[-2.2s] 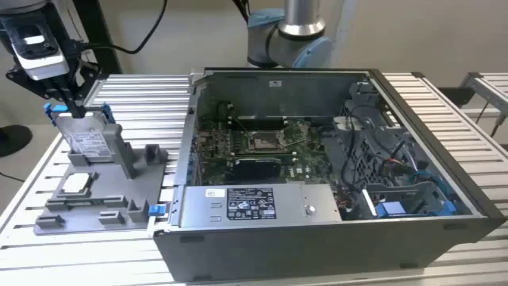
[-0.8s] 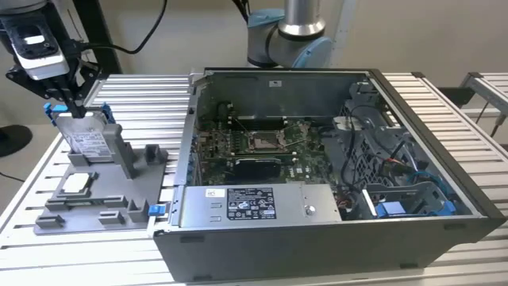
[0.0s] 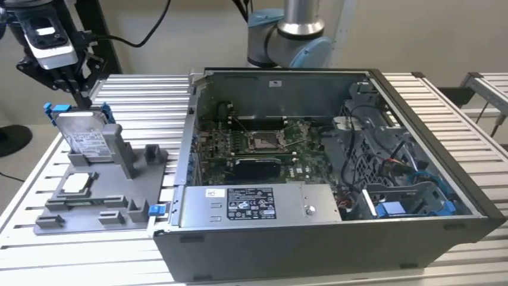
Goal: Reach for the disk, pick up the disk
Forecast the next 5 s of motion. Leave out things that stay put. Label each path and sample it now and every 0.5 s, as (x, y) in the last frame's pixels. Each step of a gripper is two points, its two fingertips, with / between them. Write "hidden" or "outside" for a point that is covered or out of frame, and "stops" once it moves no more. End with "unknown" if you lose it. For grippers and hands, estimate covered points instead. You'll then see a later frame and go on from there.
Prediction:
black two-finger gripper: (83, 109)/(88, 107) (75, 106)/(81, 105) (68, 104)/(73, 102) (60, 101)/(66, 100) (55, 100)/(61, 99) stops

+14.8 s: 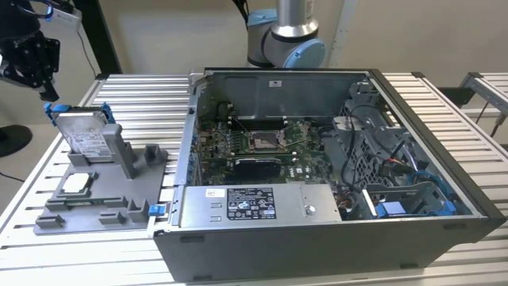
black two-finger gripper: (49, 101)/(54, 98) (49, 101)/(53, 98) (49, 101)/(53, 98) (49, 101)/(52, 98) (49, 101)/(53, 98) (49, 103)/(55, 97) (49, 107)/(59, 95) (50, 110)/(62, 96) (52, 112)/(64, 98) (53, 115)/(65, 101) (55, 117)/(67, 103)

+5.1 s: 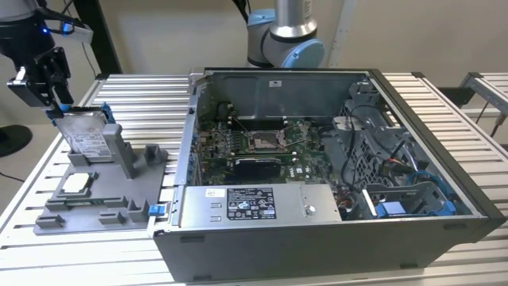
black two-finger gripper: (56, 118)/(67, 103) (57, 123)/(69, 109) (59, 128)/(70, 113) (62, 131)/(73, 117) (65, 135)/(75, 120) (67, 137)/(78, 123) (70, 139)/(80, 125) stops

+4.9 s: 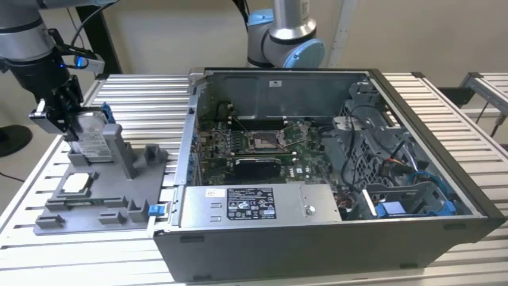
black two-finger gripper: (71, 141)/(82, 126) (73, 140)/(80, 128) (74, 139)/(79, 130) (74, 138)/(79, 130) (74, 138)/(79, 130) (74, 138)/(79, 130) (74, 138)/(79, 130) (73, 137)/(77, 129) (71, 134)/(76, 126) (70, 131)/(74, 124) (69, 129)/(73, 122)

